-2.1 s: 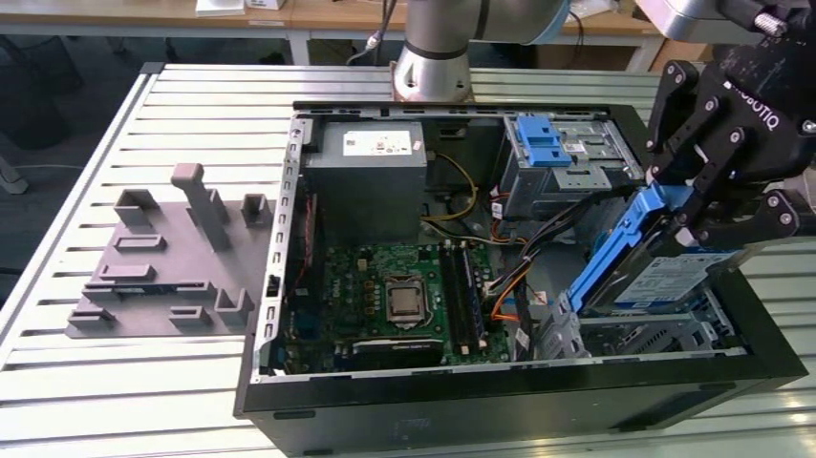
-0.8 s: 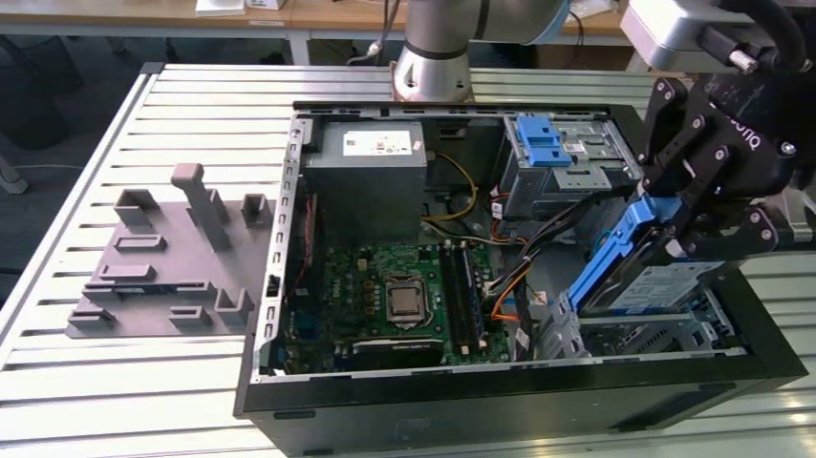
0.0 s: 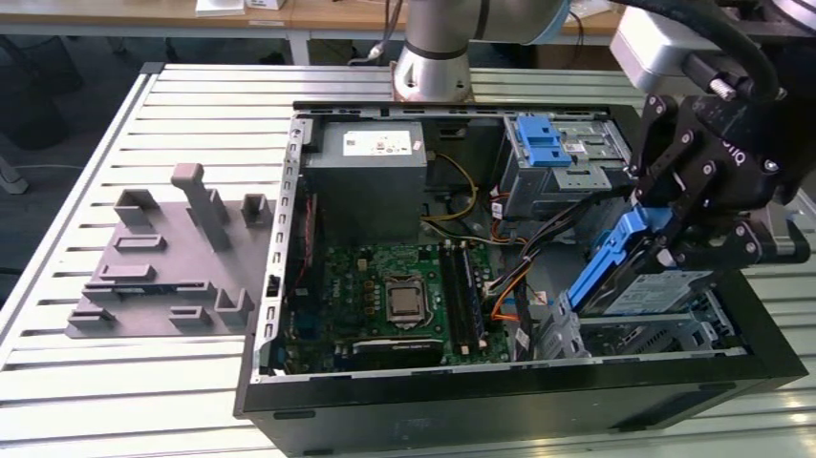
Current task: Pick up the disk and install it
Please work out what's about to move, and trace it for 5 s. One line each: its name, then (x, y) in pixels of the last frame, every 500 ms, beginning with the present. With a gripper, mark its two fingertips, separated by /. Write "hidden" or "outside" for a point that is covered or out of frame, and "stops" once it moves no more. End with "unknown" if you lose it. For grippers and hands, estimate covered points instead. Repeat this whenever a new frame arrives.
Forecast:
hard disk in blue caddy: (639, 282) (636, 286) (631, 291) (623, 305) (607, 330) stops
gripper: (634, 235)/(648, 265) (630, 240)/(644, 270) (625, 247)/(638, 276) (623, 250)/(635, 279) (619, 249)/(635, 286) (617, 253)/(632, 288) (619, 265)/(625, 281) (620, 275)/(621, 275) stops

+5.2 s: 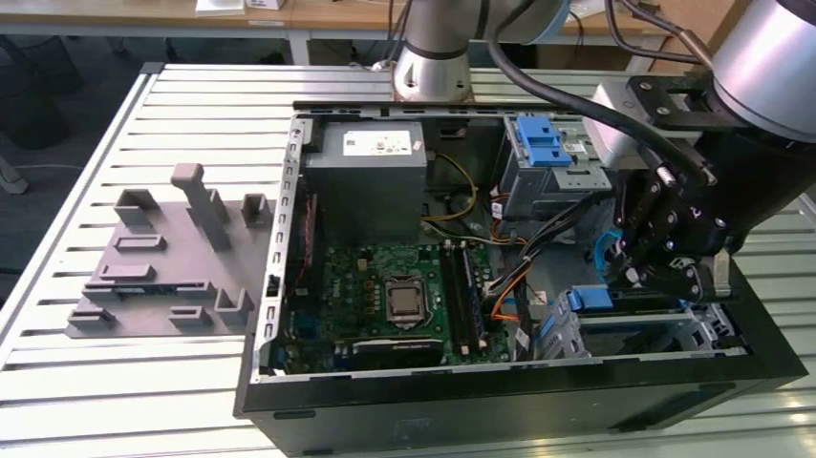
gripper: (620, 279)/(620, 280) (630, 279)/(630, 279) (638, 278)/(638, 279) (649, 277)/(649, 278) (659, 275)/(659, 276) (662, 271)/(662, 272) (664, 266)/(665, 266) (671, 261)/(672, 261) (672, 258)/(672, 259) (673, 254)/(673, 255) (675, 249)/(675, 249)

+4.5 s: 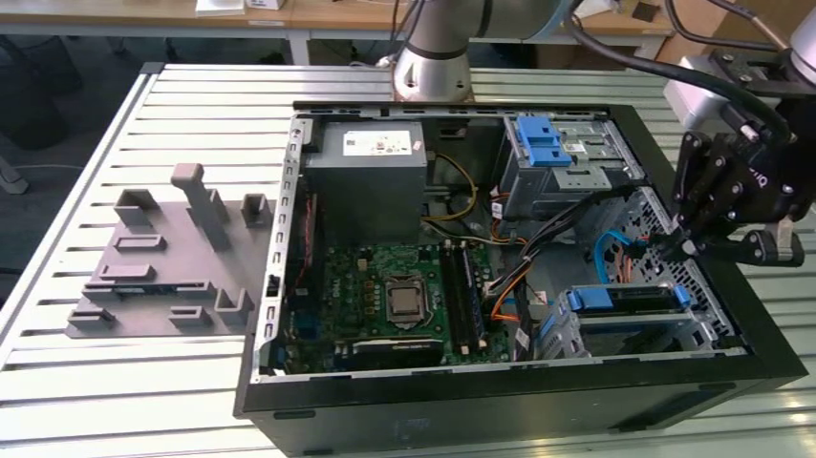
gripper: (673, 254)/(673, 255) (675, 249)/(675, 249) (674, 245)/(675, 246) (673, 242)/(674, 242) (672, 235)/(672, 236) (671, 232)/(671, 232) (667, 228)/(669, 235) (663, 225)/(667, 238) (662, 227)/(666, 240) (662, 230)/(665, 242) (667, 240)/(669, 249)

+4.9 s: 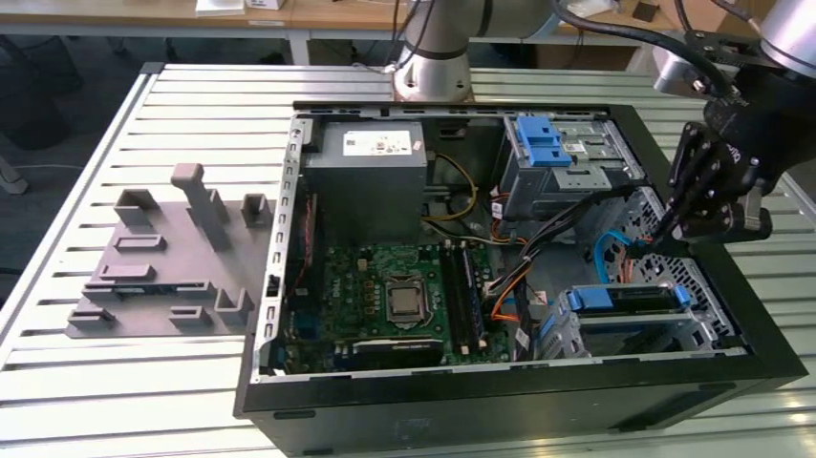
gripper: (665, 236)/(668, 248) (668, 244)/(670, 249) (668, 244)/(670, 250) (669, 246)/(671, 251) (669, 249)/(672, 255) (668, 255)/(670, 260) (667, 259)/(670, 264) (665, 261)/(668, 267) (664, 266)/(667, 272) (665, 272)/(668, 278) (663, 275)/(666, 281)

